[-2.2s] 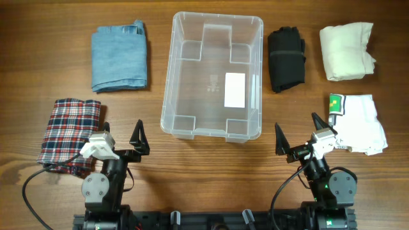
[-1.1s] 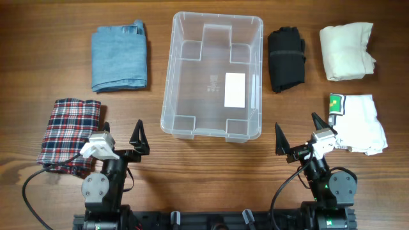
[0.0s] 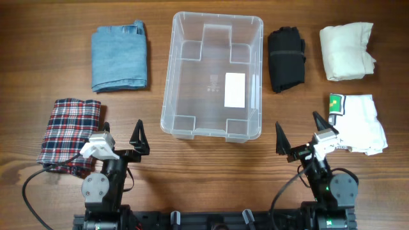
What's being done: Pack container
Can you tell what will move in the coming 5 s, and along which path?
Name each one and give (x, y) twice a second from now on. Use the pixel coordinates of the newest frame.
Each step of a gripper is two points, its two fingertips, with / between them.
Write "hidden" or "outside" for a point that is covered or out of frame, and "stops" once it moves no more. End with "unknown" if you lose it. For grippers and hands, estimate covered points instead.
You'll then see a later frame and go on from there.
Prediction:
black rolled garment: (286, 59) (286, 59) (286, 59) (286, 59) (286, 59) (286, 59) (285, 60) (285, 58) (296, 37) (243, 28) (205, 48)
robot's right gripper: (279, 122)/(314, 111) (298, 103)/(345, 89) (302, 25)/(342, 10) (302, 34)/(327, 31) (288, 58)/(308, 61) (285, 61)/(304, 65) (281, 58)/(296, 61) (286, 59)/(289, 60) (300, 38)/(302, 40) (244, 14)/(248, 15) (205, 50)/(209, 52)

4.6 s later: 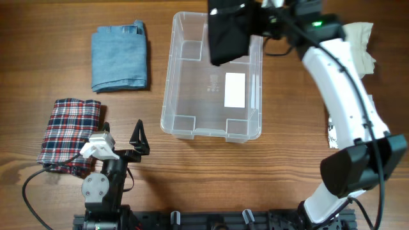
black rolled garment: (229, 27) (199, 53) (197, 55) (196, 56) stops
cream folded garment: (346, 52) (346, 52) (346, 52) (346, 52) (346, 52) (346, 52) (346, 52) (346, 52) (346, 52) (347, 52) (338, 49)
robot's right gripper: (231, 17)/(236, 19) (204, 53)/(208, 55) (201, 55)/(206, 58) (196, 51)/(207, 56) (195, 46)/(212, 52) (286, 8)/(313, 20) (379, 41)/outside (380, 46)/outside (374, 45)/(376, 46) (362, 54)/(362, 54) (351, 59)/(351, 59)

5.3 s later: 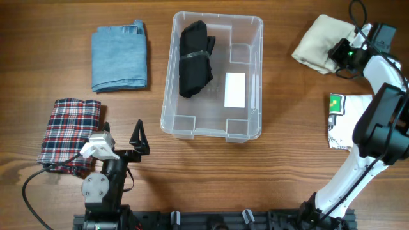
cream folded garment: (325, 44) (325, 44) (326, 44) (326, 44) (326, 42) (324, 29) (296, 8) (235, 35) (229, 42) (225, 49) (226, 53)
robot's right gripper: (330, 52)/(331, 52) (350, 33)/(368, 50) (341, 45)/(353, 63) (325, 42)/(335, 59) (330, 47)/(332, 52) (337, 31)/(337, 33) outside/(295, 1) (239, 34)/(243, 35) (229, 43)/(233, 44) (230, 52)/(237, 54) (228, 51)/(242, 55)

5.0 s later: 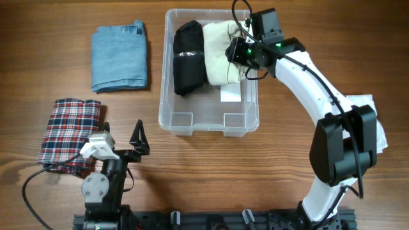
cream folded garment: (226, 52) (227, 58) (228, 60) stops
white shirt with green print: (356, 123) (356, 123) (356, 123) (356, 123) (356, 123) (356, 123) (356, 123) (356, 123) (356, 123) (352, 119) (345, 109)
robot's right gripper: (228, 52)/(241, 56) (230, 35)/(248, 37) (240, 42)/(240, 42) (239, 57)/(239, 57) (238, 61)/(238, 61) (242, 37)/(248, 37) (337, 52)/(350, 58) (379, 89)/(393, 121) (356, 117)/(360, 128) (351, 123)/(351, 123) (331, 92)/(331, 93)

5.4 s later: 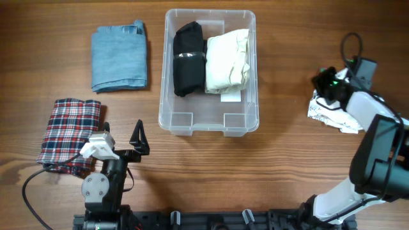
white shirt with green print: (338, 101) (338, 101) (338, 101) (336, 100) (311, 77) (305, 75) (305, 75) (305, 75) (305, 75) (303, 74) (303, 69)
robot's right gripper: (313, 79)/(314, 80) (363, 81)/(364, 81) (367, 113)/(367, 113) (358, 118)/(358, 118) (327, 91)/(328, 92) (324, 73)/(343, 90) (320, 71)/(341, 87) (317, 69)/(335, 85) (314, 66)/(329, 81) (314, 72)/(320, 79) (316, 74)/(316, 75)

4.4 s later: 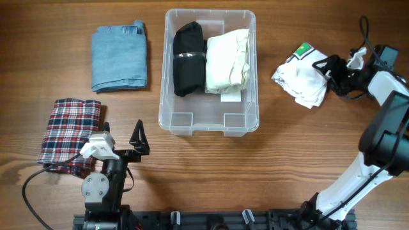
white shirt with green print: (304, 75) (300, 73) (312, 55) (279, 48) (223, 56) (199, 90) (191, 94) (194, 96) (197, 99) stops
robot's right gripper: (313, 66)/(324, 80) (317, 76)/(317, 77) (319, 57)/(319, 57) (311, 26)/(311, 26) (225, 53)/(226, 53) (198, 80)/(199, 80) (191, 83)/(193, 85) (202, 74)/(227, 77) (213, 62)/(215, 62) (209, 75)/(210, 75) (256, 20)/(281, 27)

